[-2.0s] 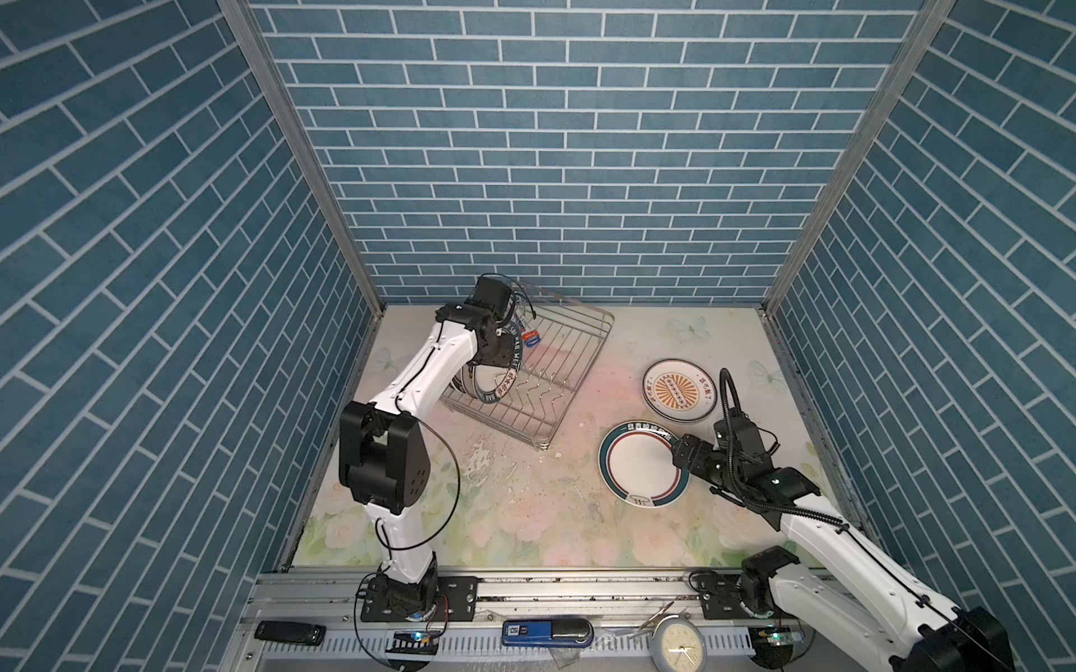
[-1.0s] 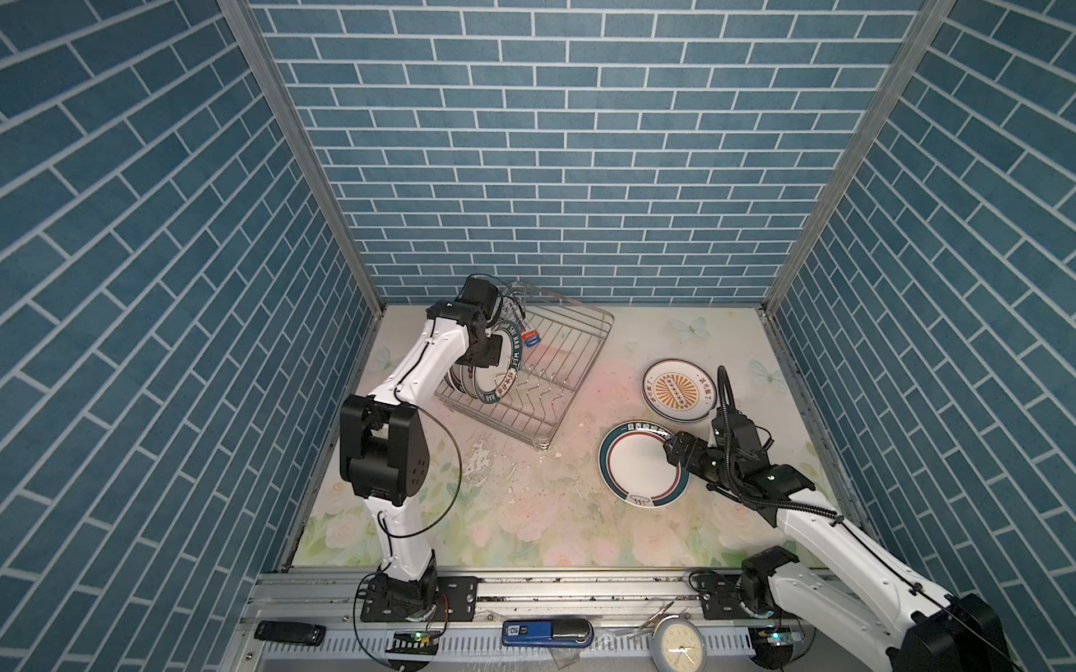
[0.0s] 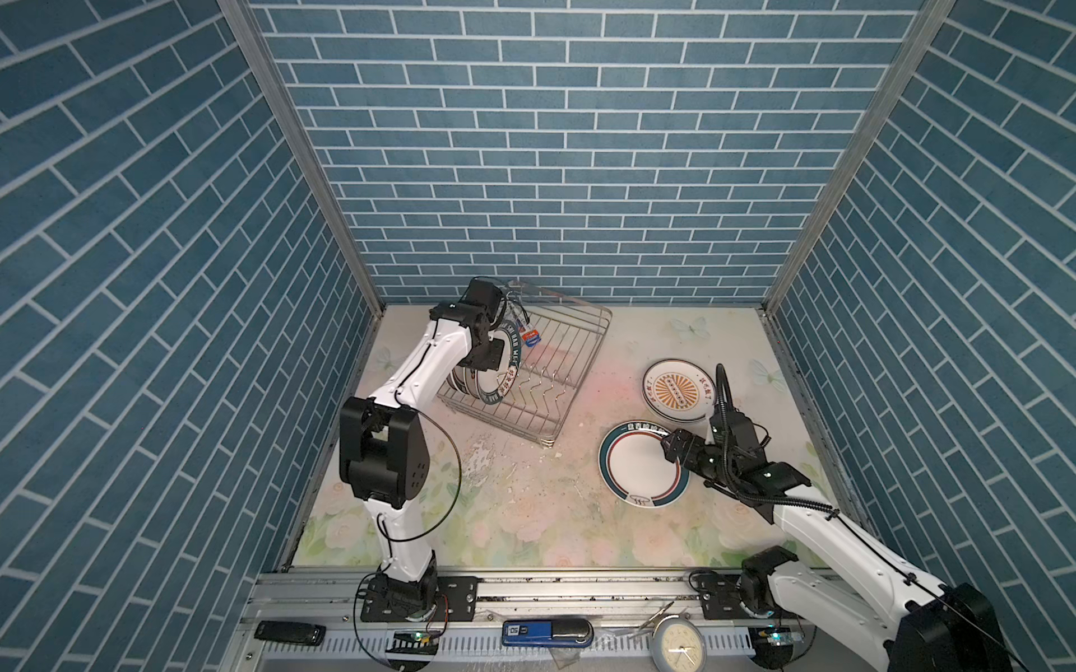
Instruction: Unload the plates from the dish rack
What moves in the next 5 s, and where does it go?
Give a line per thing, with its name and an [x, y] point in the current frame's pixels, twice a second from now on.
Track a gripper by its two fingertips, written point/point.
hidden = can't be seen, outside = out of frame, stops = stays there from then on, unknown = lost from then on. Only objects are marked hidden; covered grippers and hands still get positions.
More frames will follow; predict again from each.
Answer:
plate with green lettered rim: [498, 361] [491, 361] [488, 355] [491, 349] [513, 345] [545, 350] [568, 363] stops
left gripper: [499, 363]/[494, 365] [494, 365]/[489, 366] [491, 359]/[486, 361] [491, 355]/[486, 357] [502, 352]/[498, 355] [525, 353]/[521, 358] [546, 366]/[543, 370] [550, 371]/[546, 375] [551, 371]/[548, 375] [551, 366]/[547, 371] [550, 361]/[547, 368]
right gripper: [661, 437]/[666, 459] [661, 435]/[666, 457] [661, 436]/[666, 458] [660, 436]/[665, 458] [659, 427]/[665, 449] [648, 408]/[658, 430] [622, 391]/[637, 413] [604, 373]/[617, 395] [595, 373]/[607, 388] [594, 369]/[603, 380] [594, 365]/[600, 373]

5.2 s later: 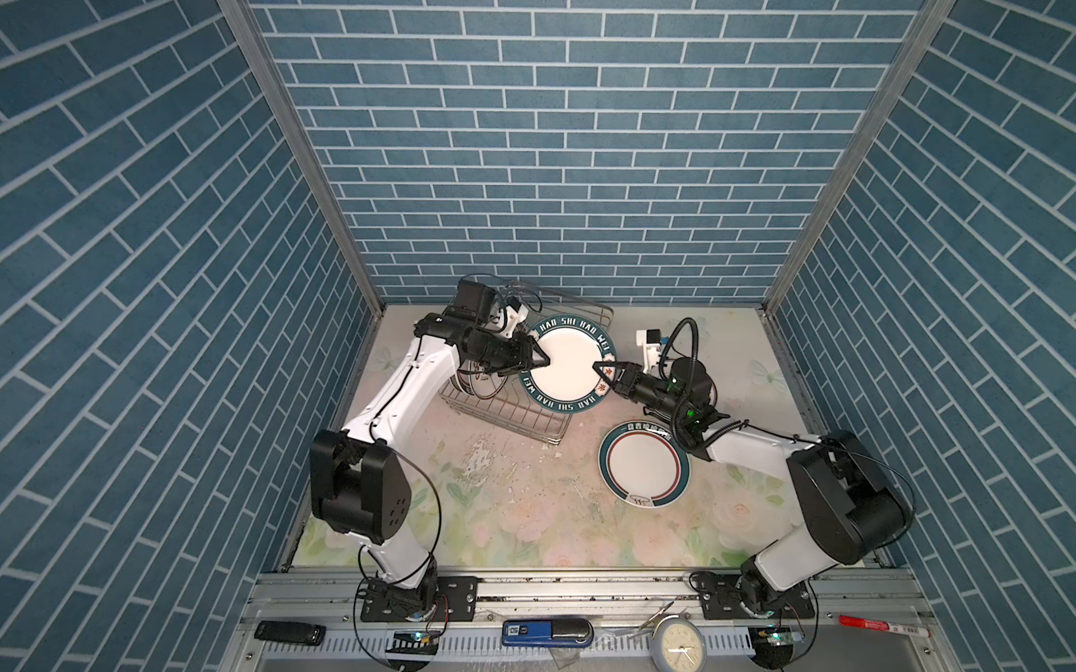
plate with green lettered rim: [567, 365] [617, 363] [682, 394] [710, 439] [700, 450] [689, 456] [676, 463] [663, 464] [654, 466] stops
left gripper: [550, 360]/[546, 366] [516, 341]/[513, 358] [496, 340]/[494, 359] [494, 341]/[492, 362] [497, 340]/[495, 363] stops
right gripper: [594, 363]/[599, 370] [644, 362]/[648, 368] [709, 397]/[711, 404] [736, 443]/[736, 449] [726, 452]/[726, 459] [714, 457]/[714, 464] [701, 462]/[702, 468] [690, 464]/[692, 471] [681, 466]/[683, 473] [674, 467]/[676, 474] [672, 465]/[673, 474]

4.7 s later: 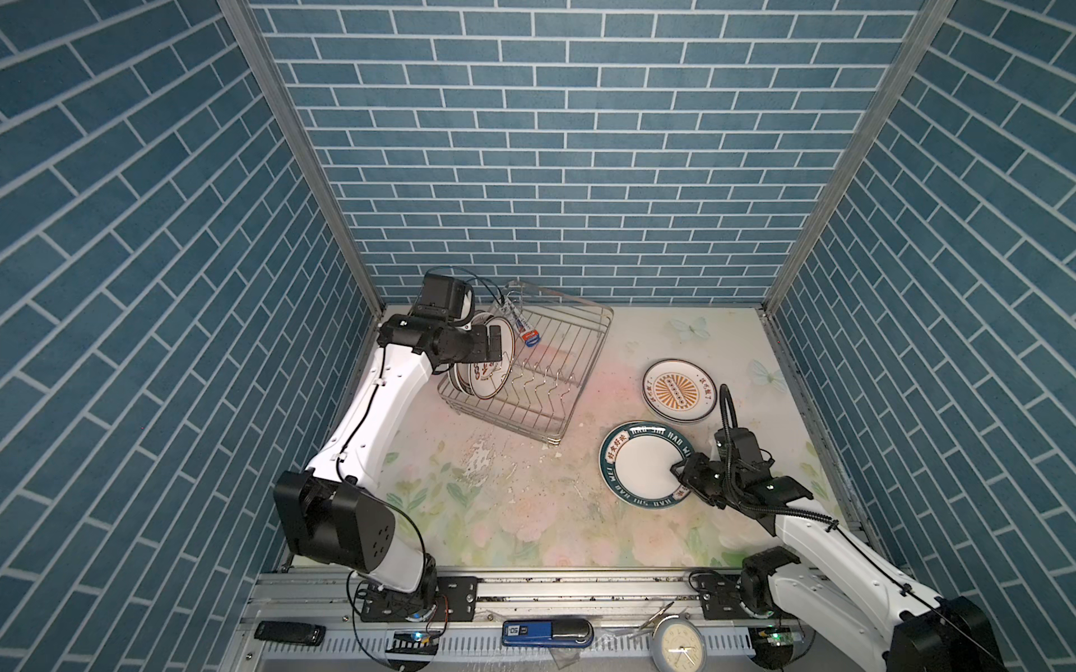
left gripper: [501, 334]/[501, 358] [502, 334]/[501, 358] [503, 335]/[501, 358] [504, 338]/[502, 362] [509, 341]/[506, 364] [510, 346]/[505, 367] [504, 348]/[497, 367] [498, 351]/[492, 365] [493, 356]/[488, 364] stops
right gripper: [671, 467]/[672, 474] [673, 463]/[673, 475] [675, 458]/[675, 474] [681, 440]/[678, 465] stops

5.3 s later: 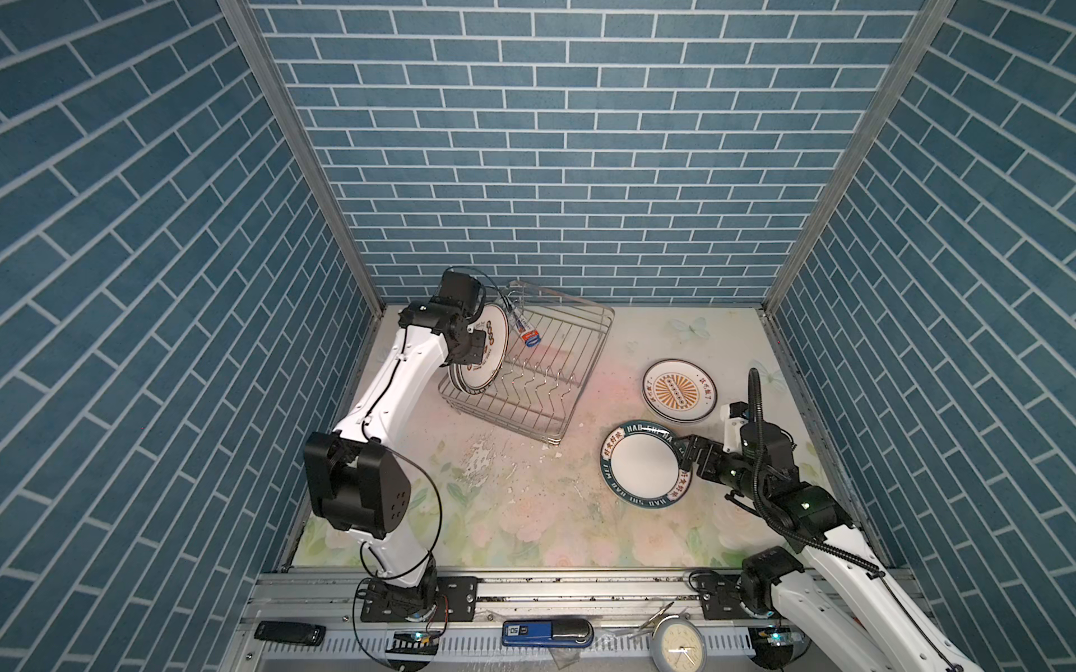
white plate with red characters: [481, 348] [492, 342] [520, 341] [549, 344] [569, 350] [571, 351] [571, 352] [570, 354] [581, 361] [636, 384] [690, 406]
left gripper: [484, 354]/[479, 360] [487, 353]/[482, 358] [500, 350]/[496, 355] [519, 351]/[516, 356] [540, 358]/[537, 363] [542, 359]/[539, 364] [545, 360]/[541, 365] [548, 361]/[544, 366] [547, 360]/[544, 366] [532, 351]/[530, 364] [518, 343]/[516, 362]
right gripper: [672, 438]/[678, 464] [670, 437]/[676, 462] [667, 433]/[676, 459] [656, 421]/[667, 447] [632, 398]/[647, 423] [614, 374]/[629, 398] [603, 362]/[616, 382] [596, 357]/[605, 371] [601, 358]/[607, 368] [656, 384]/[659, 393] [712, 410]/[710, 418]

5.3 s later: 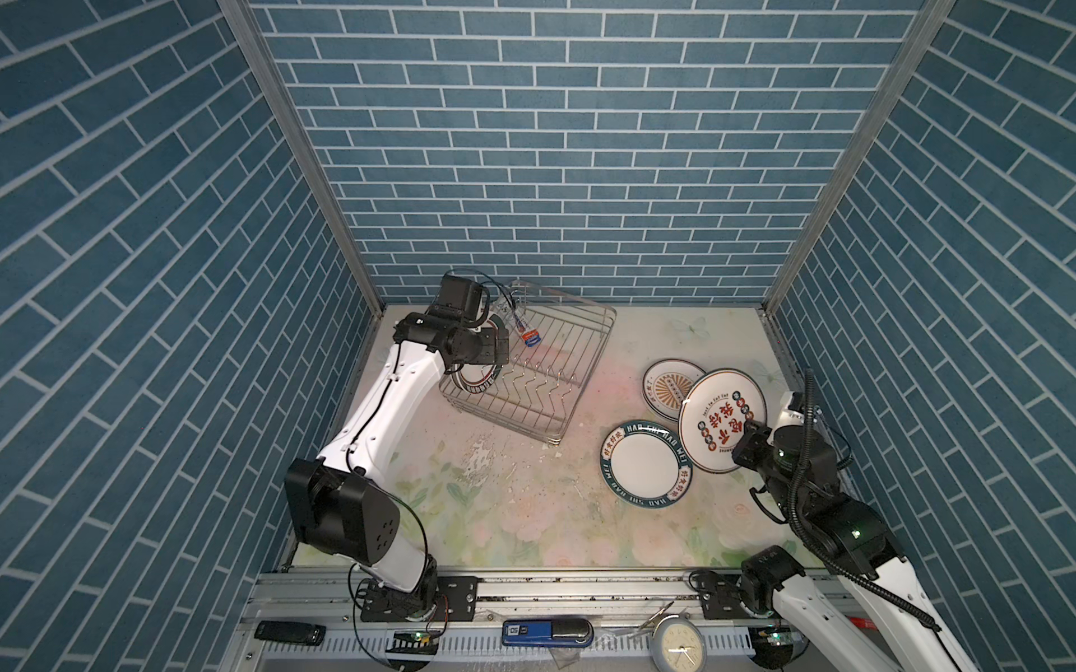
white plate with red characters: [723, 420] [706, 449] [690, 461] [674, 461] [657, 462] [654, 462] [649, 462] stops
right gripper: [745, 425]/[741, 433] [728, 449]/[725, 457] [713, 459]/[711, 467] [698, 460]/[698, 467] [684, 460]/[686, 467] [678, 460]/[680, 467] [673, 461]/[675, 468] [667, 460]/[668, 470] [667, 448]/[666, 466] [667, 439]/[665, 463] [664, 438]/[664, 462]

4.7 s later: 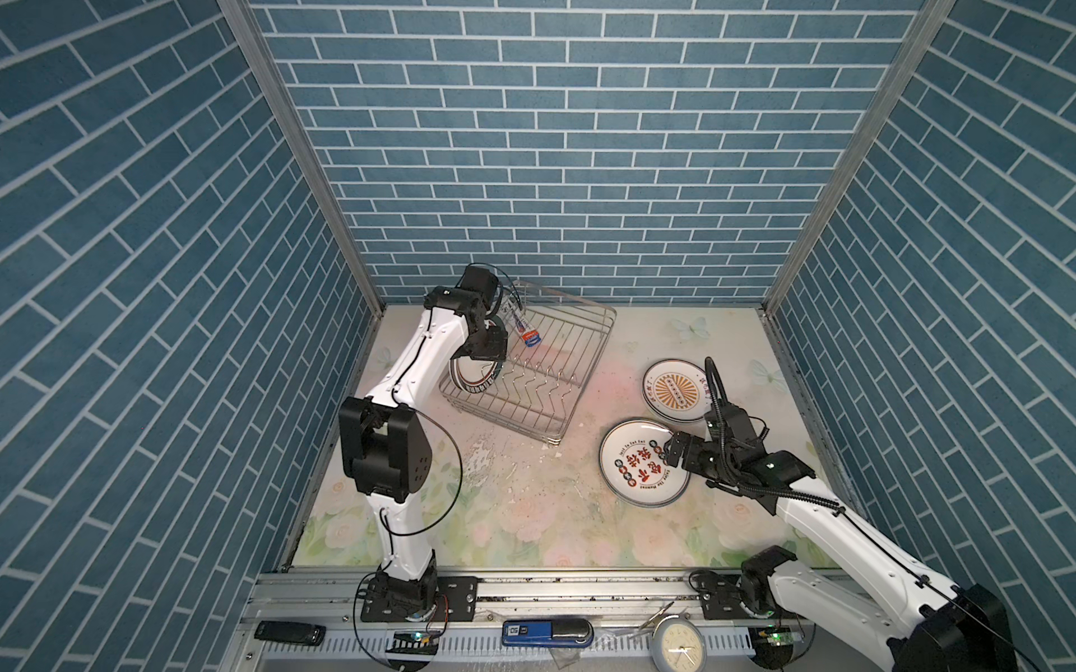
plate with green and red rings: [479, 354] [478, 353] [477, 351] [478, 348] [481, 349] [481, 349] [485, 349] [494, 347] [499, 339] [500, 328] [502, 317]
wire dish rack: [530, 363] [530, 363] [530, 363] [528, 361] [528, 361] [531, 361] [538, 362] [547, 368] [552, 372] stops
left gripper: [508, 341]/[501, 361] [503, 342]/[496, 359] [496, 343]/[489, 356] [488, 349]/[482, 357] [488, 351]/[482, 358] [486, 353]/[481, 360] [488, 355]/[483, 362] [493, 356]/[488, 363] [495, 354]/[490, 361] stops

